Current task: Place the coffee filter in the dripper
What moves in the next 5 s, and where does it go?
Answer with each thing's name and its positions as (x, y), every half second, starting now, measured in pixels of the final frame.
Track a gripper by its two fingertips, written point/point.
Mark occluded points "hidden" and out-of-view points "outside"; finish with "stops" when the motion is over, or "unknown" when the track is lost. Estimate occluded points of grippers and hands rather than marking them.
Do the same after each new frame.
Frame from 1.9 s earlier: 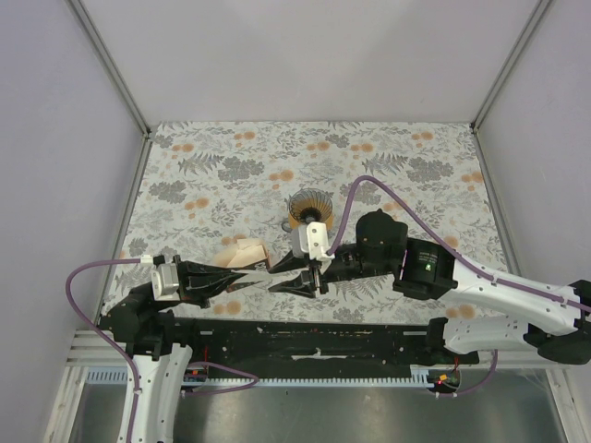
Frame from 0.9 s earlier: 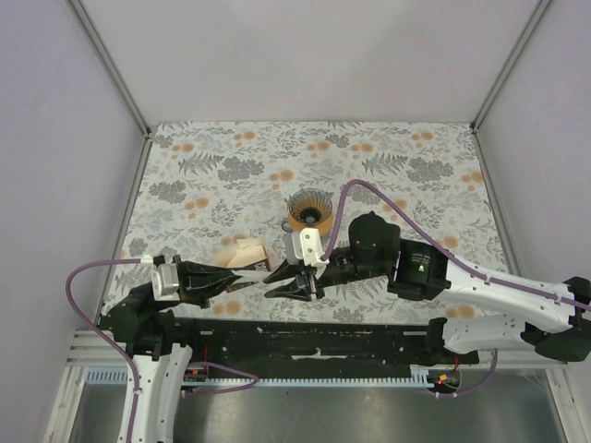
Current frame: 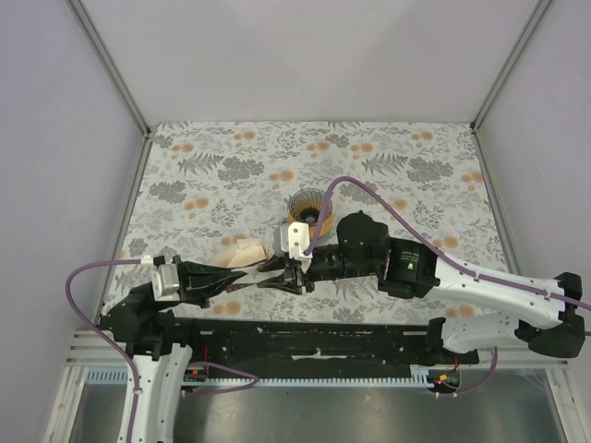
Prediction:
white paper coffee filter: (255, 275) (258, 275) (258, 273) (259, 269) (270, 262) (272, 254) (269, 253) (267, 256) (263, 259) (265, 241) (266, 229)
robot's left gripper: (247, 268)/(247, 268) (247, 268)/(247, 268) (247, 268)/(247, 268) (244, 256)/(249, 276) (243, 228)/(247, 239) (249, 234)/(256, 246) (257, 242)/(259, 245) (260, 245)/(262, 248) (265, 256)/(265, 256) (254, 223)/(254, 223) (253, 225)/(253, 225)
robot's right gripper: (257, 282)/(257, 270) (258, 275)/(259, 260) (259, 262)/(259, 260) (266, 259)/(266, 259) (278, 255)/(278, 255) (262, 251)/(262, 251) (260, 253)/(260, 253) (260, 255)/(260, 255) (260, 255)/(260, 255) (268, 250)/(268, 250) (269, 248)/(269, 248)

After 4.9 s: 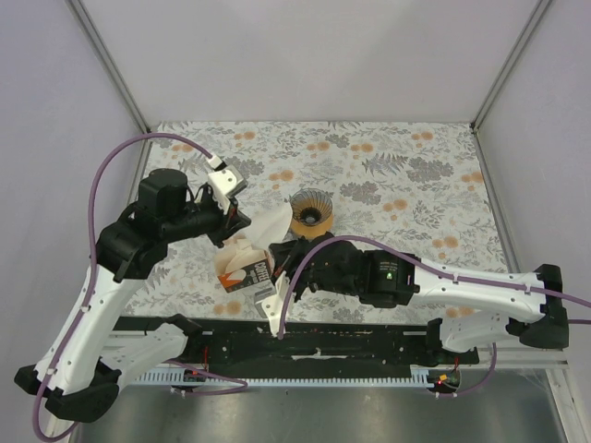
white paper coffee filter: (266, 226) (268, 245) (269, 245) (246, 207) (228, 173) (230, 161) (219, 155) (222, 158) (229, 162) (232, 166) (239, 163)
robot's left gripper: (250, 221)/(250, 221) (255, 231)/(260, 238) (261, 250)/(261, 250) (243, 206)/(243, 206) (212, 178)/(212, 178) (209, 171)/(209, 171) (206, 159)/(206, 159) (210, 161)/(210, 161) (215, 161)/(221, 166) (209, 152)/(225, 165) (209, 160)/(230, 177)
robot's right gripper: (270, 247)/(270, 247) (264, 253)/(264, 253) (263, 252)/(263, 252) (263, 247)/(265, 216) (238, 185)/(262, 172) (217, 170)/(230, 169) (218, 164)/(218, 164) (228, 157)/(231, 157) (238, 153)/(238, 153) (235, 161)/(235, 161) (251, 148)/(251, 148)

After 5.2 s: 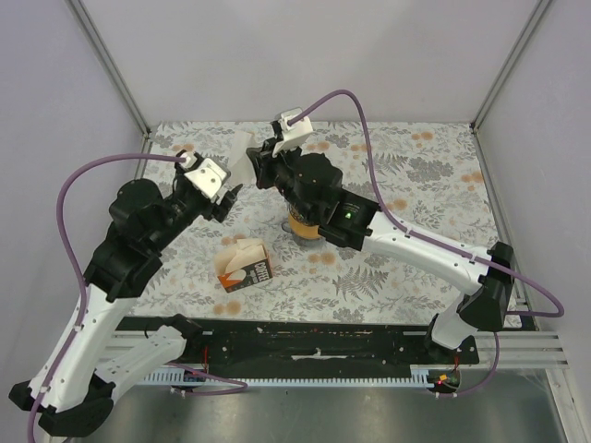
white paper coffee filter: (241, 162) (242, 166) (237, 167) (234, 165) (243, 174) (285, 184) (320, 203) (314, 202) (309, 202) stops
robot's left gripper: (216, 160)/(241, 183) (226, 159)/(229, 161) (219, 154)/(219, 154) (222, 154)/(222, 154) (227, 156)/(227, 156) (270, 172)/(272, 174) (280, 171)/(293, 181) (287, 179)/(300, 187) (290, 188)/(303, 195) (297, 201)/(297, 201) (296, 204)/(296, 204)
robot's right gripper: (251, 147)/(251, 147) (240, 153)/(240, 153) (254, 150)/(254, 150) (240, 150)/(248, 147) (260, 152)/(260, 152) (307, 174)/(307, 174) (323, 190)/(323, 190) (319, 194)/(319, 194) (319, 200)/(319, 200) (318, 204)/(318, 204) (315, 195)/(323, 190)

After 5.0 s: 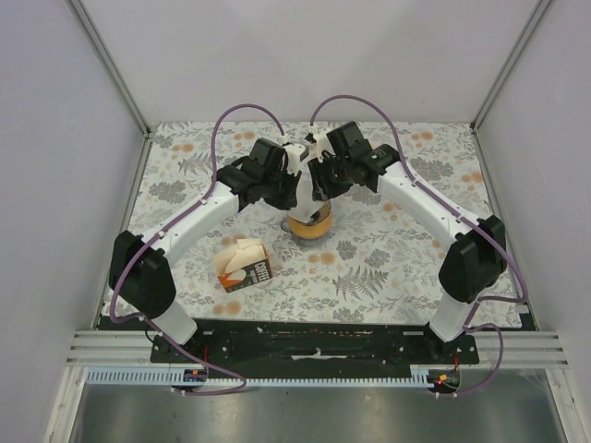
robot's left gripper: (296, 204)/(296, 204) (296, 204)/(296, 204) (296, 204)/(296, 204) (296, 205)/(296, 205) (298, 193)/(302, 195) (298, 195)/(298, 195) (296, 179)/(301, 181) (293, 194)/(294, 195) stops
robot's right gripper: (314, 198)/(322, 194) (320, 213)/(328, 200) (315, 223)/(313, 203) (316, 217)/(315, 215) (317, 219)/(317, 219) (315, 219)/(315, 219) (316, 219)/(316, 219) (316, 219)/(316, 219) (315, 219)/(309, 187) (301, 238)/(302, 211) (307, 223)/(308, 222)

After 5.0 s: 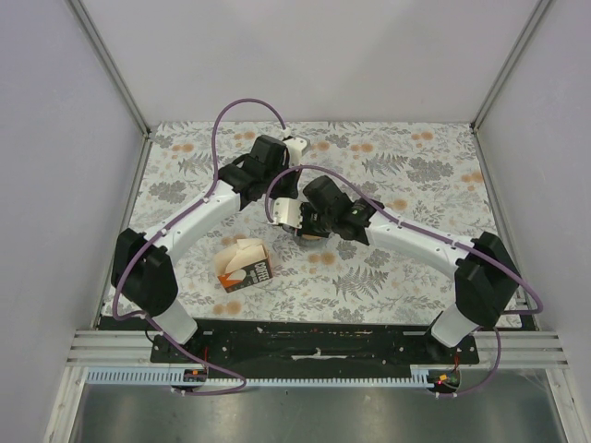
glass dripper with orange collar: (311, 218) (311, 219) (312, 219) (314, 219) (315, 220) (315, 221) (314, 221) (319, 221) stops
robot's left gripper: (298, 196)/(298, 196) (298, 196)/(298, 196) (299, 201)/(302, 203) (296, 198)/(306, 203) (293, 187)/(305, 193) (289, 197)/(299, 200) (285, 202)/(292, 203) (289, 200)/(298, 201) (291, 202)/(300, 203) (296, 203)/(306, 204) (304, 203)/(309, 204)
robot's right gripper: (307, 225)/(307, 222) (308, 228)/(308, 217) (308, 232)/(312, 203) (325, 226)/(334, 194) (317, 193)/(318, 192) (319, 214)/(319, 214) (318, 214)/(318, 214) (319, 221)/(319, 221) (321, 222)/(321, 222) (325, 221)/(325, 221) (327, 220)/(327, 220)

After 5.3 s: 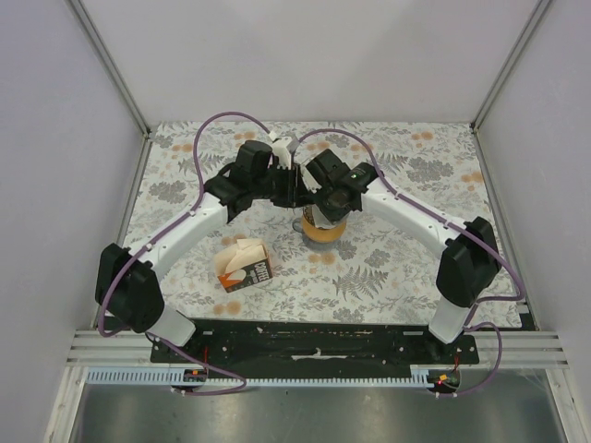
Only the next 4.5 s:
robot's left gripper: (308, 201)/(313, 201) (306, 203)/(311, 203) (302, 209)/(305, 209) (306, 209)/(308, 210) (303, 215)/(306, 215) (302, 210)/(309, 211) (301, 203)/(311, 205) (264, 168)/(283, 171) (187, 182)/(209, 180) (172, 207)/(195, 203)
robot's right gripper: (332, 217)/(332, 217) (327, 220)/(327, 220) (322, 219)/(322, 219) (332, 210)/(332, 210) (329, 196)/(329, 196) (329, 204)/(331, 201) (329, 205)/(332, 201) (378, 186)/(409, 175) (421, 195)/(451, 203) (423, 204)/(450, 216)

